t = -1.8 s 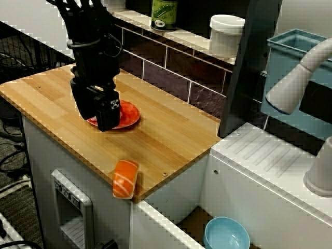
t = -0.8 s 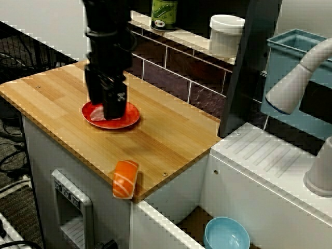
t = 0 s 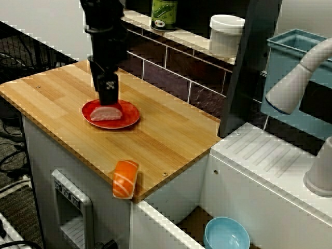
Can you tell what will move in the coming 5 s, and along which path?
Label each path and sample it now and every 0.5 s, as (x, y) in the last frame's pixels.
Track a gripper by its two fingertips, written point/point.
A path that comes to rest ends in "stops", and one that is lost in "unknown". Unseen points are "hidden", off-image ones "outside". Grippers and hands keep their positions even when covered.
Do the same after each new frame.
red and white toy sushi: (106, 112) (106, 112) (108, 112) (109, 113) (108, 113) (124, 119) (148, 135) (157, 141) (161, 134) (163, 133) (159, 135)
black robot gripper: (102, 90)/(109, 104) (99, 93)/(105, 107) (102, 101)/(107, 116) (103, 107)/(107, 121) (102, 110)/(106, 121) (116, 113)/(124, 127) (137, 126)/(150, 145) (147, 133)/(160, 150) (151, 128)/(165, 143) (152, 127)/(168, 141) (146, 129)/(165, 141)

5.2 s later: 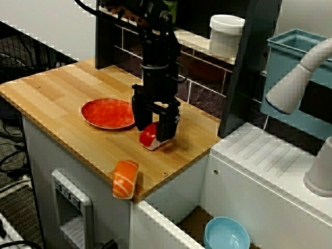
orange salmon toy sushi: (125, 179) (125, 179) (125, 179) (125, 179) (125, 179) (125, 179) (124, 179) (123, 179) (119, 174) (115, 167) (105, 136)
black robot gripper: (143, 129)/(164, 141) (129, 130)/(154, 136) (113, 145)/(142, 151) (106, 156)/(136, 161) (103, 164)/(134, 169) (100, 171)/(133, 176) (101, 176)/(135, 178) (102, 180)/(137, 181) (101, 176)/(134, 176) (101, 171)/(129, 171) (92, 138)/(118, 137)

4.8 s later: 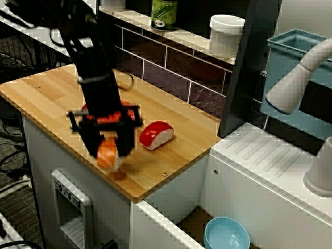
orange salmon toy sushi: (109, 154) (97, 109) (103, 98) (92, 106) (82, 114) (79, 119) (85, 121) (89, 121) stops
red plate: (110, 114) (110, 114) (110, 114) (102, 113) (93, 113) (90, 117) (91, 121) stops
black robot gripper: (96, 156)/(124, 155) (85, 111)/(110, 109) (90, 102)/(113, 99) (80, 112)/(105, 109) (71, 122)/(98, 119) (67, 126)/(95, 120) (72, 123)/(100, 113) (77, 112)/(106, 99) (77, 101)/(103, 91) (97, 105)/(120, 102) (117, 108)/(136, 112)

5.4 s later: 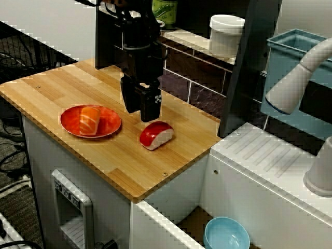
red and white toy sushi: (157, 135) (157, 135) (157, 135) (157, 135) (157, 135) (162, 138) (171, 142) (180, 143) (185, 144) stops
black robot gripper: (133, 112)/(149, 121) (132, 111)/(146, 122) (129, 105)/(141, 118) (129, 110)/(137, 118) (128, 114)/(133, 118) (134, 126)/(139, 128) (145, 142)/(150, 144) (157, 152)/(163, 154) (155, 151)/(161, 152) (145, 137)/(151, 138) (145, 122)/(150, 123)

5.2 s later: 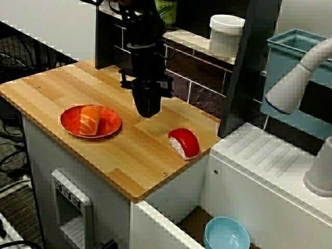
red and white toy sushi: (184, 144) (184, 144) (185, 144) (187, 145) (191, 147) (198, 156) (201, 184) (205, 213) (205, 218) stops
light blue bowl: (227, 237) (227, 237) (227, 237) (227, 237) (227, 237) (227, 238) (231, 240) (235, 243) stops
black robot gripper: (145, 116)/(150, 116) (149, 121)/(154, 121) (157, 127)/(161, 128) (168, 133)/(172, 134) (171, 132)/(176, 132) (167, 143)/(173, 143) (158, 139)/(165, 139) (149, 135)/(157, 135) (120, 128)/(139, 131) (93, 122)/(116, 127) (71, 108)/(94, 113)

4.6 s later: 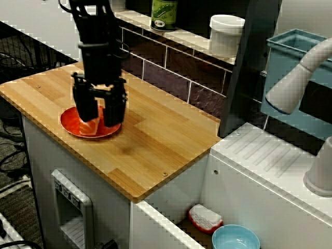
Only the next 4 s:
orange salmon toy sushi: (89, 121) (89, 121) (89, 121) (90, 121) (91, 121) (93, 122) (95, 122) (103, 110) (110, 97)
black robot gripper: (89, 120)/(112, 126) (71, 108)/(95, 113) (69, 109)/(96, 112) (74, 116)/(102, 119) (78, 119)/(106, 122) (82, 120)/(107, 125) (85, 121)/(106, 127) (92, 108)/(114, 114) (99, 95)/(121, 100)

